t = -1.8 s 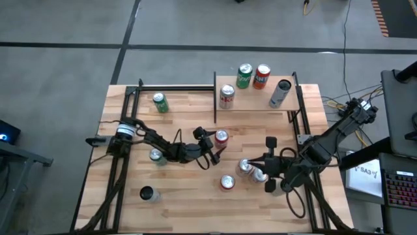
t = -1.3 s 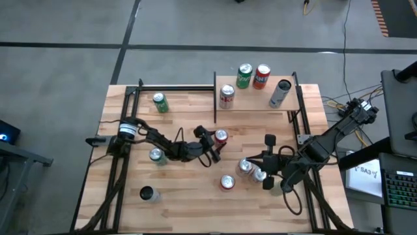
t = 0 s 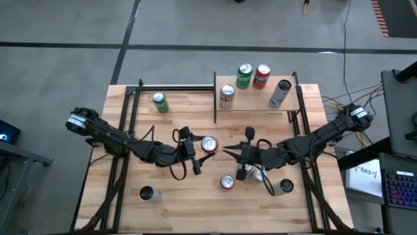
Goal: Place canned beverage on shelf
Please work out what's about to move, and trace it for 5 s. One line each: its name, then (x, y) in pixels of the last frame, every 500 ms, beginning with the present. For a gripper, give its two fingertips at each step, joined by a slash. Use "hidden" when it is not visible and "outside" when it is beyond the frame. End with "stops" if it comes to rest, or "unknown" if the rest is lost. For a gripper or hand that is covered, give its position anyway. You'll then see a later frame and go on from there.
red-orange soda can: (209, 145) (209, 144) (209, 143) (213, 138) (220, 130) (227, 122) (239, 115) (252, 108) (256, 105) (255, 103) (254, 101)
robot's left gripper: (210, 138)/(214, 152) (209, 136)/(214, 150) (209, 136)/(214, 150) (209, 135)/(214, 149) (208, 134)/(215, 153) (201, 127)/(207, 146) (196, 122)/(203, 142) (195, 121)/(202, 140) (202, 126)/(205, 146) (202, 119)/(206, 140) (199, 109)/(206, 128)
robot's right gripper: (223, 149)/(223, 147) (216, 149)/(221, 136) (208, 151)/(214, 134) (204, 146)/(209, 131) (204, 145)/(208, 132) (220, 128)/(226, 116) (235, 116)/(242, 106) (248, 107)/(258, 100) (251, 102)/(262, 96) (249, 101)/(260, 96) (247, 100)/(258, 95)

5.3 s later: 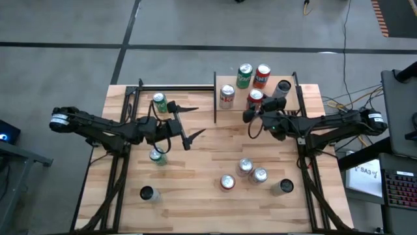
robot's right gripper: (249, 97)/(260, 93) (250, 94)/(261, 91) (249, 94)/(260, 91) (248, 95)/(261, 92) (249, 93)/(263, 89) (249, 87)/(263, 82) (242, 89)/(254, 81) (243, 92)/(249, 88) (242, 102)/(243, 101) (247, 105)/(247, 105) (251, 99)/(251, 99)

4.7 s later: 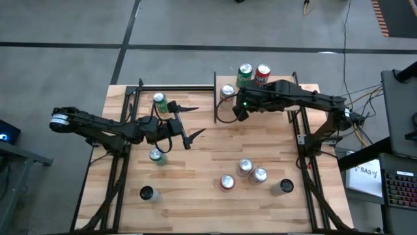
robot's left gripper: (199, 108)/(206, 128) (199, 108)/(206, 128) (199, 108)/(206, 128) (199, 108)/(206, 128) (199, 108)/(206, 128) (199, 108)/(206, 128) (194, 107)/(201, 124) (193, 112)/(194, 116) (192, 114)/(192, 114) stops
robot's right gripper: (249, 102)/(249, 102) (251, 98)/(251, 98) (253, 100)/(253, 100) (255, 97)/(255, 97) (256, 96)/(256, 96) (259, 93)/(259, 93) (255, 97)/(255, 97) (249, 94)/(249, 94) (250, 92)/(250, 92) (253, 89)/(253, 89) (254, 88)/(254, 88)

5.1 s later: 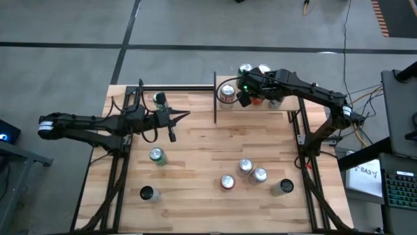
robot's right gripper: (255, 87)/(255, 87) (256, 85)/(256, 85) (254, 89)/(254, 89) (256, 88)/(256, 88) (258, 86)/(258, 86) (255, 93)/(255, 93) (259, 88)/(259, 88) (258, 83)/(258, 83) (260, 82)/(260, 82) (260, 101)/(260, 101) (266, 79)/(266, 79)

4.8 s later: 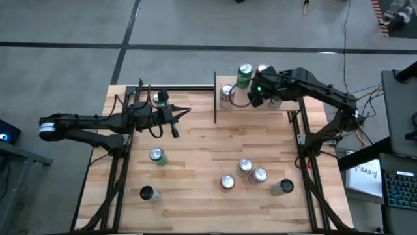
robot's left gripper: (191, 109)/(191, 109) (191, 108)/(191, 108) (191, 108)/(191, 109) (191, 108)/(191, 109) (191, 108)/(191, 108) (190, 106)/(190, 106) (190, 106)/(190, 106) (190, 106)/(190, 106) (190, 106)/(190, 106) (193, 120)/(193, 120) (194, 125)/(194, 125)
robot's right gripper: (266, 88)/(266, 88) (262, 77)/(262, 77) (262, 80)/(262, 80) (262, 81)/(262, 81) (261, 83)/(261, 83) (260, 83)/(260, 83) (263, 91)/(263, 91) (264, 89)/(264, 89) (245, 97)/(245, 97) (240, 131)/(240, 131) (239, 146)/(239, 146)

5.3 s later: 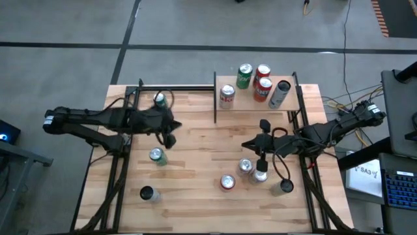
robot's left gripper: (181, 124)/(181, 124) (164, 150)/(164, 150) (156, 181)/(156, 181) (153, 197)/(153, 197) (147, 201)/(149, 205) (148, 189)/(151, 204) (150, 188)/(153, 202) (150, 187)/(153, 201) (148, 186)/(152, 200) (148, 187)/(151, 202) (146, 189)/(151, 208)
robot's right gripper: (242, 145)/(242, 145) (242, 144)/(242, 144) (244, 149)/(244, 149) (256, 154)/(256, 154) (254, 156)/(254, 156) (253, 166)/(253, 166) (254, 173)/(254, 173) stops

